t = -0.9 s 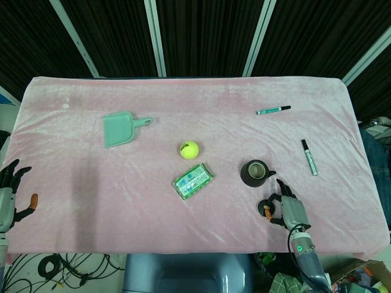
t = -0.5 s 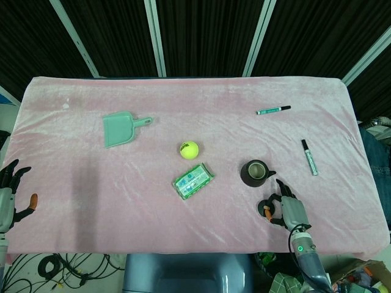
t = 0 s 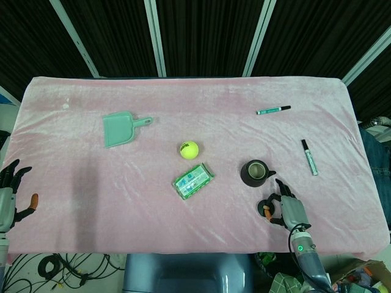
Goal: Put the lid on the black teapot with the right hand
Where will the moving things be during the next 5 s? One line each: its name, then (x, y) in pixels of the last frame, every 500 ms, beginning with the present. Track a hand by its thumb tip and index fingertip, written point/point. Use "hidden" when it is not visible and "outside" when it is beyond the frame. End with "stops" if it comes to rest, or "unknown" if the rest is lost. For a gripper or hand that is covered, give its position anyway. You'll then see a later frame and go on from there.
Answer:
black teapot lid: (266, 208) (265, 206) (267, 197) (267, 183) (263, 169) (260, 168) stops
right robot hand: (266, 209)/(267, 204) (265, 208)/(265, 203) (267, 199)/(268, 194) (267, 184)/(268, 179) (263, 170)/(264, 165) (260, 168)/(261, 164) (258, 169)/(259, 164) stops

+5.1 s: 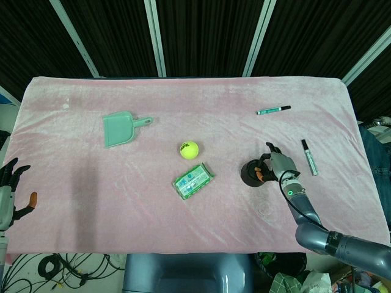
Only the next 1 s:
right robot hand: (257, 172)/(259, 167) (259, 170)/(266, 135) (302, 186)/(314, 146)

